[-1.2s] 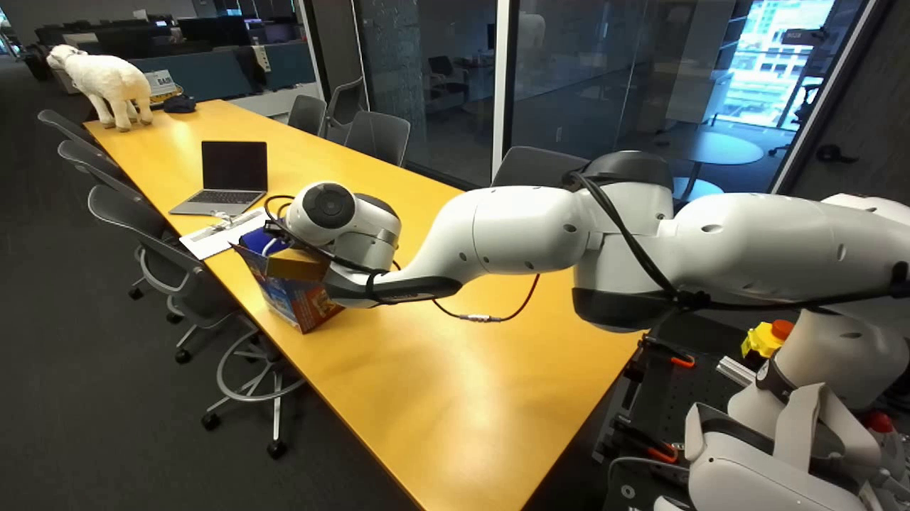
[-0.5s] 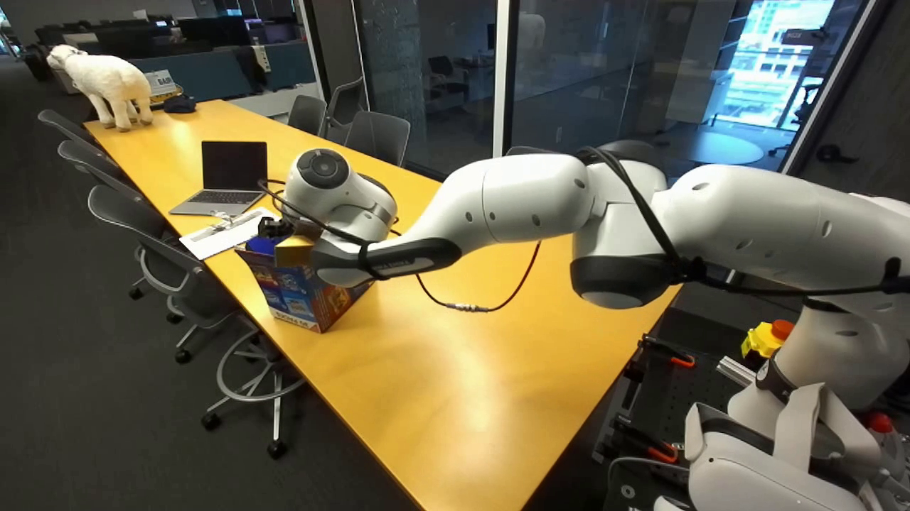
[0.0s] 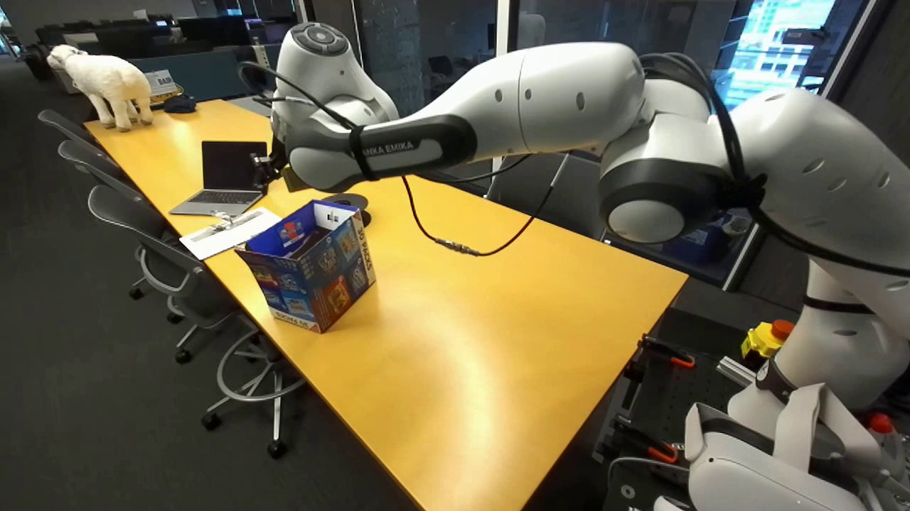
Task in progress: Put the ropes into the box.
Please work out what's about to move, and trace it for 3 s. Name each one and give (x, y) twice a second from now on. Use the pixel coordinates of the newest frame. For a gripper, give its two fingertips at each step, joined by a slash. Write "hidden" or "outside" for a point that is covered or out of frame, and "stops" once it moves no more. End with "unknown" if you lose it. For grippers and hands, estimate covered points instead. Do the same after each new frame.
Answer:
gripper: (308, 180)/(266, 190) (335, 168)/(301, 183) (418, 157)/(402, 172) (527, 132)/(524, 144) (613, 135)/(622, 144) (679, 179)/(696, 191) (707, 208)/(736, 225)

